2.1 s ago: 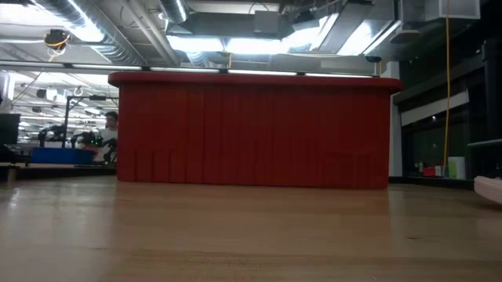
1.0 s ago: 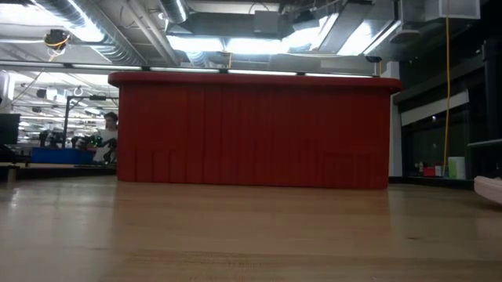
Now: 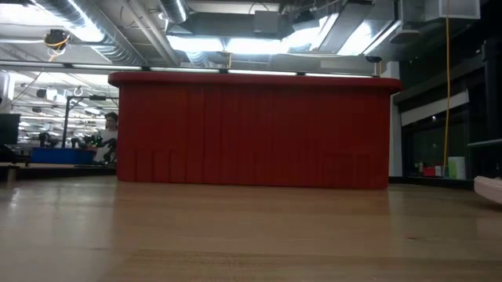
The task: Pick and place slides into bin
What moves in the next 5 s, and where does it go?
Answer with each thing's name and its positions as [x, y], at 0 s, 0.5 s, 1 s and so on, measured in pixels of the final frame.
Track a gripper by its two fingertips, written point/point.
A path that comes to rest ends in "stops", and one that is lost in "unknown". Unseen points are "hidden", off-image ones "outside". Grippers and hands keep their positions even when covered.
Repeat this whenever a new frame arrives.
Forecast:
pink slide sandal: [491, 190] [491, 190] [491, 190] [491, 190] [493, 190] [494, 190] [481, 138] [458, 52] [392, 8] [338, 2] [284, 6]

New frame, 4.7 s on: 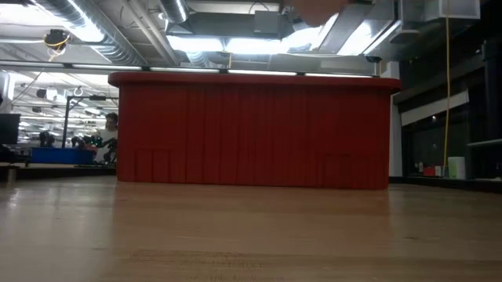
pink slide sandal: [320, 2] [260, 9] [250, 27] [229, 44] [215, 71] hidden hidden hidden hidden hidden hidden
robot's left gripper: outside outside outside [181, 3]/[181, 3] stops
robot's right gripper: outside outside [261, 10]/[262, 10] [236, 33]/[236, 33] [217, 58]/[218, 58] [217, 85]/[217, 85] [211, 100]/[211, 100] [210, 119]/[211, 119] [210, 125]/[211, 125] [210, 132]/[210, 132] [210, 132]/[210, 132]

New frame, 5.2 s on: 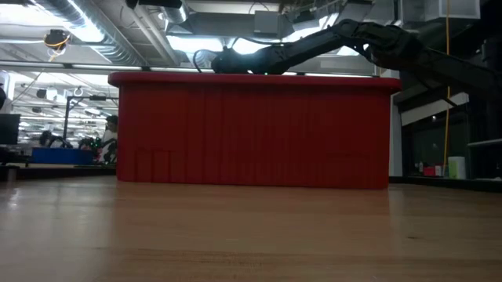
robot's right gripper: [210, 134]/[210, 133] [208, 134]/[209, 134] [204, 135]/[206, 135] [204, 138]/[208, 137] [203, 138]/[209, 137] [203, 124]/[209, 123] [215, 97]/[220, 97] [232, 65]/[232, 65] [239, 34]/[239, 34] [243, 32]/[243, 32] [282, 19]/[282, 19]

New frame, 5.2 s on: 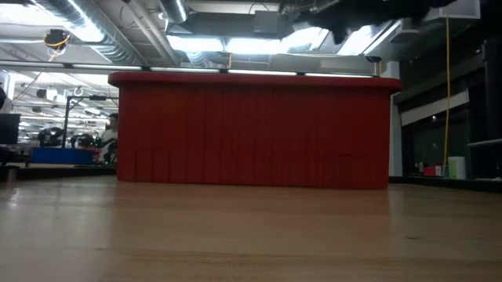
robot's left gripper: outside [142, 6]/[142, 6] [128, 33]/[128, 33] [130, 68]/[130, 68] [128, 89]/[128, 89] [138, 72]/[138, 72] stops
robot's right gripper: [305, 18]/[305, 18] outside outside outside outside outside outside outside outside [454, 8]/[453, 9] outside

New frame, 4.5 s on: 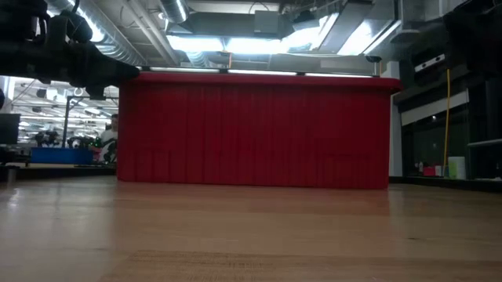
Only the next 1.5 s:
robot's right gripper: [454, 8]/[453, 9] outside outside outside

